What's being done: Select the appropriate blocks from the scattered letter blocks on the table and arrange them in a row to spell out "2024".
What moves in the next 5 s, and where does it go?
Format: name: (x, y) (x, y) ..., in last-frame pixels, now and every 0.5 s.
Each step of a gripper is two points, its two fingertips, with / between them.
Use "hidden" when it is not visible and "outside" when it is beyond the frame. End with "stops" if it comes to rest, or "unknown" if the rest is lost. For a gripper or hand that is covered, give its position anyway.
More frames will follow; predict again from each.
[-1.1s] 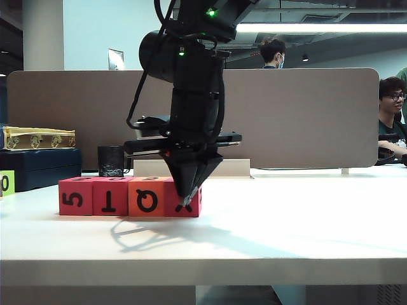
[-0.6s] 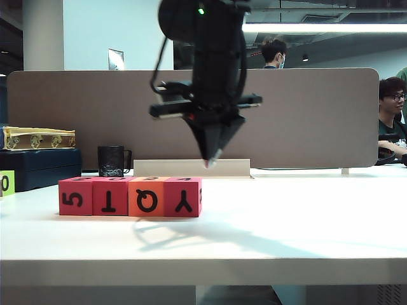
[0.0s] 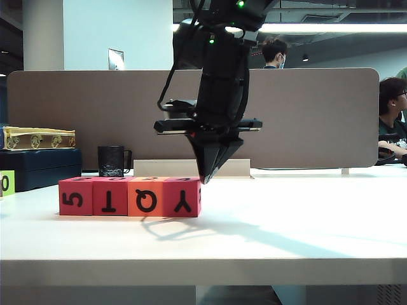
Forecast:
robot's right gripper: (204, 183)/(204, 183) (200, 181)/(200, 181) (245, 122)/(246, 122) (313, 25)/(314, 25) (338, 43)/(338, 43) (313, 43)/(314, 43) (337, 111)/(337, 112) (340, 114)/(341, 115) stops

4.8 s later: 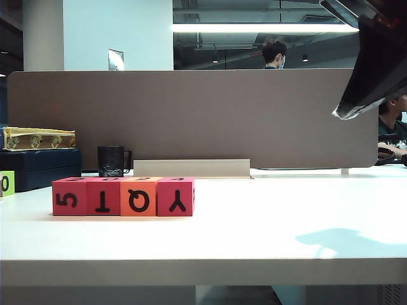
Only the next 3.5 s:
robot's right gripper: (340, 114)/(341, 115) (340, 114)/(341, 115) (369, 79)/(370, 79) outside outside outside outside outside

